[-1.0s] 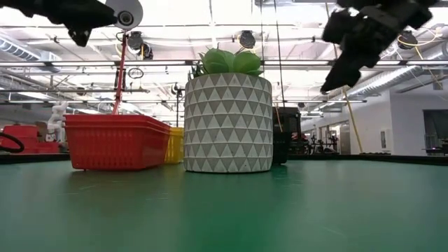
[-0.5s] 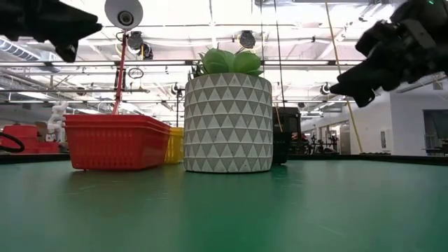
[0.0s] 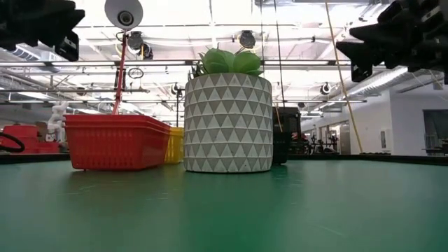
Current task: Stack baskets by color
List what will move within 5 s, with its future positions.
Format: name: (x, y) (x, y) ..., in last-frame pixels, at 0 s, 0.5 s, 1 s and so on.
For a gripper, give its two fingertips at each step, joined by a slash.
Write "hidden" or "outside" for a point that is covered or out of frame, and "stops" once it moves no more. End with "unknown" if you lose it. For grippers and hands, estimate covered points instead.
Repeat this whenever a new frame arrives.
robot's left gripper: (81, 7)/outside (92, 25)/(85, 19) (101, 49)/(94, 43) (106, 57)/(101, 53) (111, 63)/(108, 59) stops
robot's right gripper: (349, 41)/(338, 52) (353, 36)/(340, 48) (353, 54)/(341, 63) (357, 81)/(345, 90) (346, 106)/(341, 112) (353, 81)/(346, 85) (353, 56)/(352, 57) (364, 36)/(364, 36) stops

